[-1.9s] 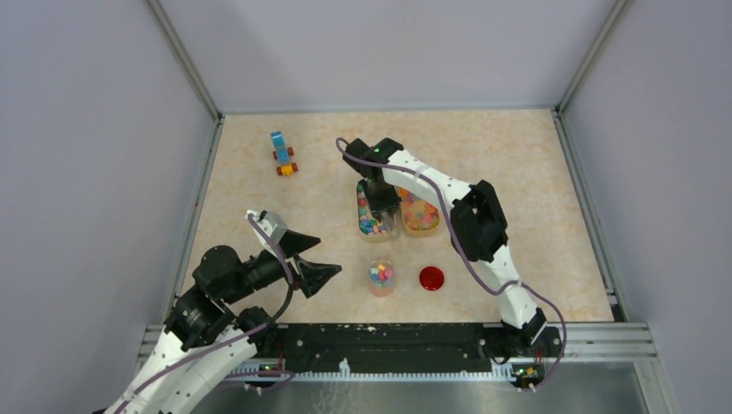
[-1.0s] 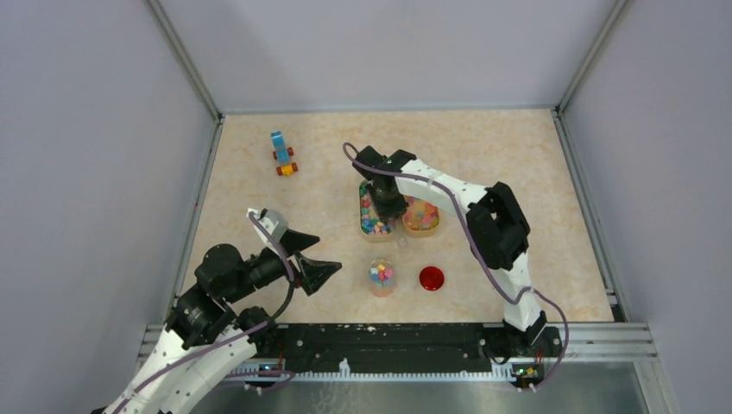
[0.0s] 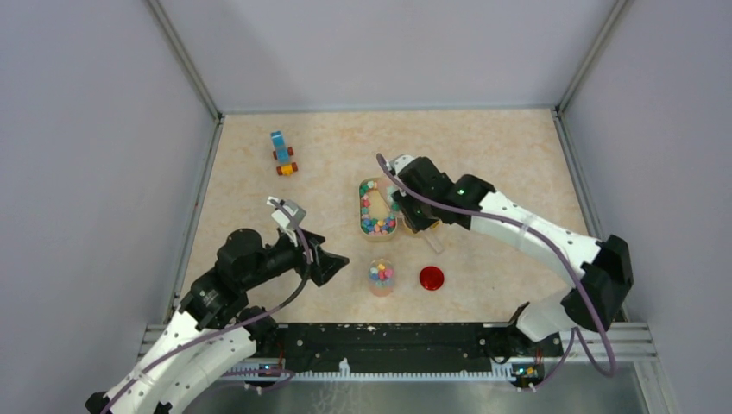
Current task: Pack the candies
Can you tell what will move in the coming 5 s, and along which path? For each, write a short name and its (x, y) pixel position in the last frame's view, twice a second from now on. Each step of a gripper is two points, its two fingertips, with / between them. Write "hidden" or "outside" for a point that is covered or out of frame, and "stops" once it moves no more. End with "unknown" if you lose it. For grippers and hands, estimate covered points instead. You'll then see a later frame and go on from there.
clear plastic scoop: (404, 214) (403, 237) (413, 253) (415, 260) (417, 258) (417, 256) (418, 268) (423, 274) (418, 271) (412, 265) (409, 255)
robot's left gripper: (325, 239)/(348, 258) (340, 235)/(362, 250) (348, 231)/(369, 245) (350, 232)/(371, 246) (351, 232)/(371, 246) (352, 232)/(372, 246) (333, 220)/(357, 237) (314, 221)/(341, 239) (309, 226)/(336, 245) stops
robot's right gripper: (409, 223)/(415, 218) (420, 249)/(423, 242) (422, 263)/(423, 254) (422, 265)/(423, 257) (423, 262)/(423, 252) (422, 261)/(423, 252) (426, 269)/(427, 260) (435, 277)/(435, 269) (435, 272)/(436, 264) (432, 269)/(433, 261) (430, 264)/(431, 256)

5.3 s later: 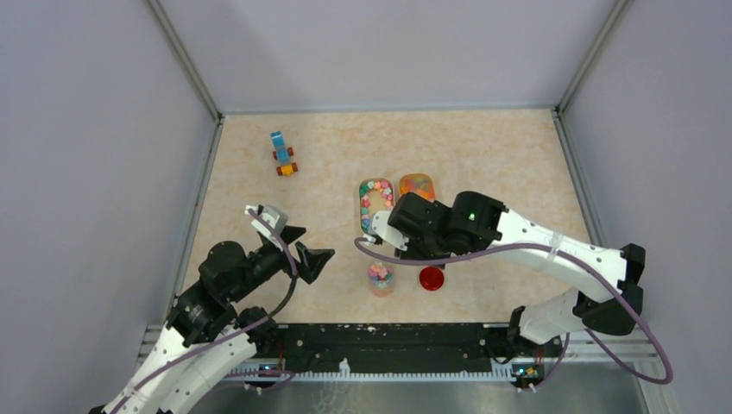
clear plastic scoop: (409, 246) (412, 225) (404, 217) (395, 212) (390, 210) (389, 210) (389, 210) (394, 208) (401, 208) (414, 215) (417, 242)
robot's right gripper: (429, 257)/(430, 249) (423, 244)/(426, 236) (413, 229)/(417, 223) (398, 217)/(403, 212) (389, 215)/(394, 210) (385, 212)/(390, 208) (385, 214)/(390, 210) (390, 212)/(396, 208) (402, 216)/(408, 212) (418, 223)/(423, 217) (429, 249)/(432, 241)

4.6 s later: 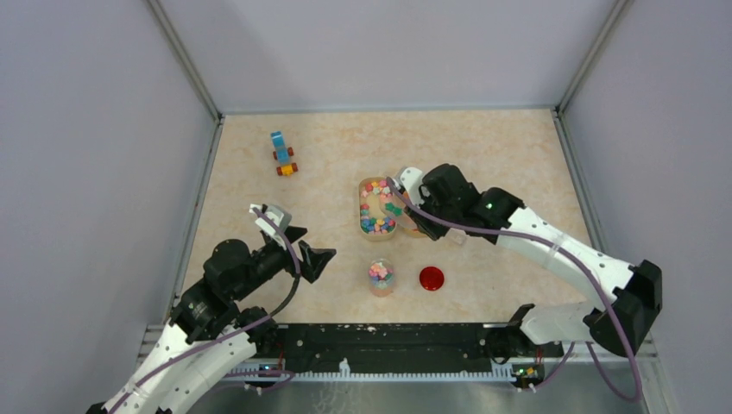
clear plastic scoop: (417, 217) (417, 248) (419, 268) (413, 273) (423, 256) (437, 233) (451, 211) (463, 197) (469, 195) (473, 195) (475, 194)
robot's right gripper: (421, 227)/(425, 220) (430, 256)/(432, 248) (435, 272)/(436, 263) (434, 268)/(435, 259) (438, 267)/(438, 258) (438, 249)/(440, 241) (452, 209)/(458, 203) (464, 194)/(471, 192) (462, 197)/(469, 196) (472, 201)/(478, 203) (467, 199)/(486, 202)

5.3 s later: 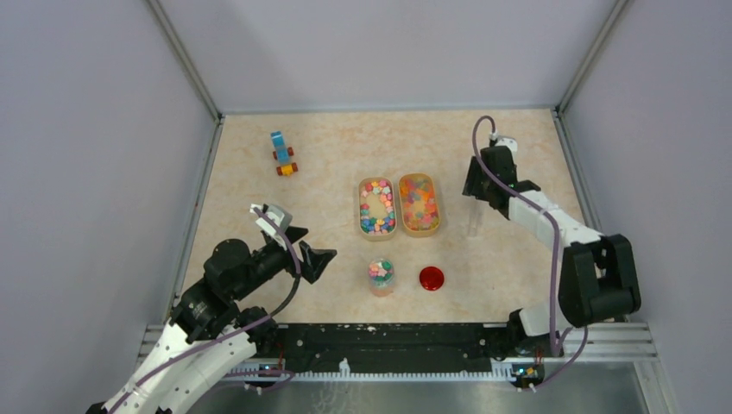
red jar lid: (431, 278) (431, 278) (431, 278) (431, 278) (431, 278) (431, 278) (428, 256) (410, 248) (390, 246) (383, 247) (382, 248)
robot's left gripper: (308, 230)/(335, 250) (309, 230)/(336, 250) (311, 231)/(337, 251) (310, 231)/(336, 251) (310, 231)/(336, 251) (310, 231)/(336, 251) (325, 234)/(349, 253) (355, 245)/(370, 256) (367, 252)/(376, 252) (370, 252)/(375, 251) (373, 251)/(373, 251)
robot's right gripper: (470, 187)/(490, 191) (454, 210)/(472, 211) (446, 259)/(459, 258) (439, 269)/(449, 269) (441, 273)/(445, 273) (442, 275)/(442, 275) (441, 254)/(441, 254) (418, 231)/(419, 231) (400, 237)/(400, 237) (393, 238)/(393, 238) (392, 239)/(392, 239)

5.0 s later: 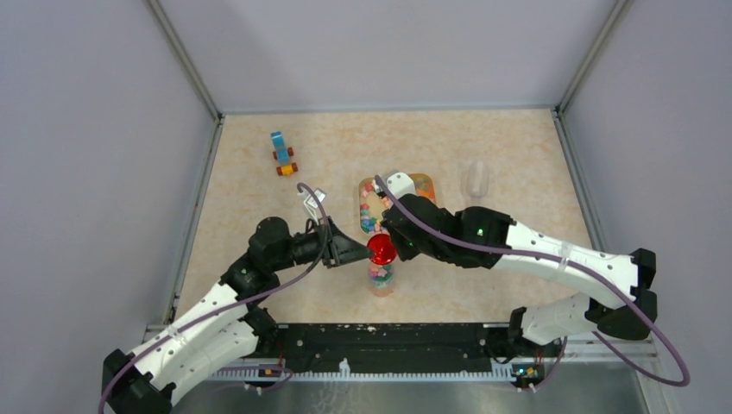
red jar lid: (382, 248) (380, 250) (374, 258) (372, 268) (365, 294) (360, 309) (358, 314) (356, 318) (358, 317) (369, 305) (376, 262)
robot's left gripper: (373, 251)/(373, 251) (373, 252)/(373, 252) (372, 253)/(372, 253) (368, 265)/(368, 265) (361, 294)/(361, 294) (356, 308)/(356, 308) (354, 313)/(354, 313) (352, 316)/(352, 316) (348, 313)/(353, 316) (341, 271)/(355, 280) (334, 239)/(351, 251)
robot's right gripper: (392, 239)/(392, 239) (387, 238)/(397, 231) (393, 255)/(401, 243) (397, 282)/(395, 267) (391, 295)/(384, 282) (377, 320)/(367, 311) (365, 321)/(356, 316) (361, 324)/(355, 321) (359, 322)/(358, 322) (373, 307)/(373, 306) (382, 259)/(382, 258)

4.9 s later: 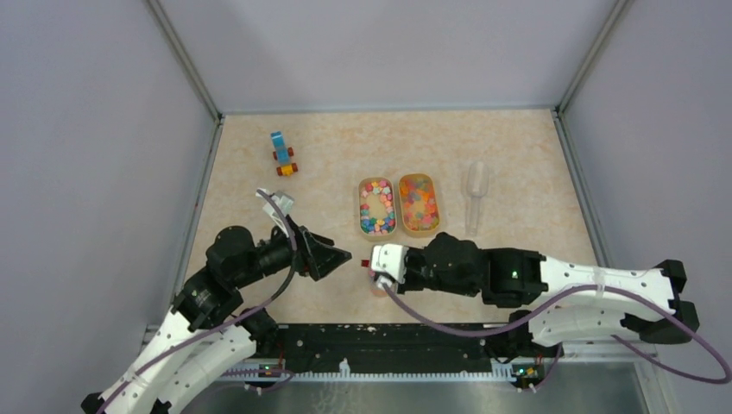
robot's left gripper: (334, 241)/(350, 252) (344, 243)/(362, 256) (353, 261)/(369, 270) (361, 272)/(371, 276) (366, 275)/(372, 277) (368, 277)/(372, 278) (369, 277)/(372, 278) (369, 276)/(374, 278) (361, 270)/(376, 274) stops
robot's right gripper: (381, 262)/(381, 261) (387, 251)/(387, 250) (388, 263)/(389, 263) (387, 265)/(387, 265) (387, 262)/(387, 263) (387, 262)/(387, 262) (390, 261)/(393, 262) (400, 261)/(405, 261) (390, 257)/(396, 256) stops

